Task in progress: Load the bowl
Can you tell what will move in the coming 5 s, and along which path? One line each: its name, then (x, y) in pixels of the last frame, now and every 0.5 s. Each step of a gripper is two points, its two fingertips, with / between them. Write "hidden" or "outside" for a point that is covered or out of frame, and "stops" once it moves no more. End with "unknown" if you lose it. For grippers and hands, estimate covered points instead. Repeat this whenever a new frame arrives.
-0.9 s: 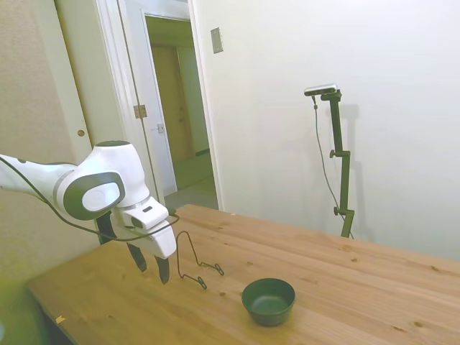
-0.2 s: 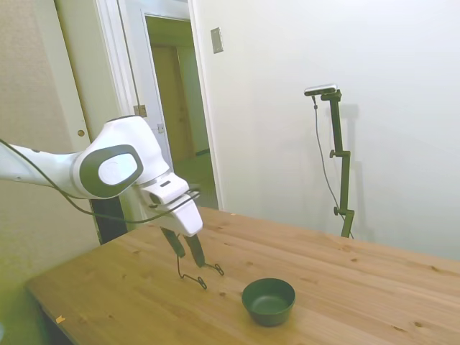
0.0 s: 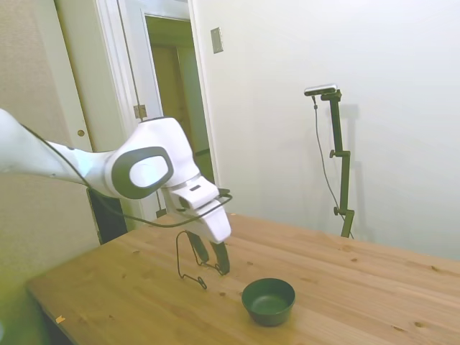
dark green bowl: (268, 302) (268, 302) (268, 302) (268, 302) (268, 302) (268, 302) (268, 302) (267, 300) (243, 275) (194, 239) (186, 225)
gripper: (227, 270)/(209, 260) (253, 270)/(232, 263) (263, 273)/(240, 267) (264, 284)/(242, 277) (265, 292)/(243, 284) (265, 292)/(244, 284) (260, 291)/(244, 285) (254, 292)/(248, 290) (233, 269)/(233, 269) (170, 221)/(170, 221) (173, 208)/(173, 208)

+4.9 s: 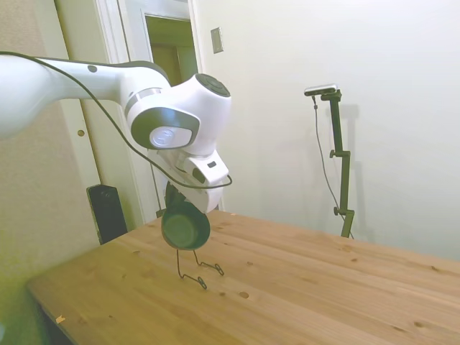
dark green bowl: (185, 226) (190, 222) (192, 233) (193, 243) (193, 248) (193, 248) (195, 247) (195, 252) (195, 255) stops
gripper: (170, 210)/(170, 210) (178, 205)/(178, 205) (185, 219)/(185, 219) (182, 224)/(182, 224) (184, 233)/(184, 233) (183, 234)/(183, 234) (187, 230)/(187, 230) (186, 237)/(186, 237) (186, 241)/(186, 241) (186, 241)/(186, 241) (188, 245)/(184, 239)

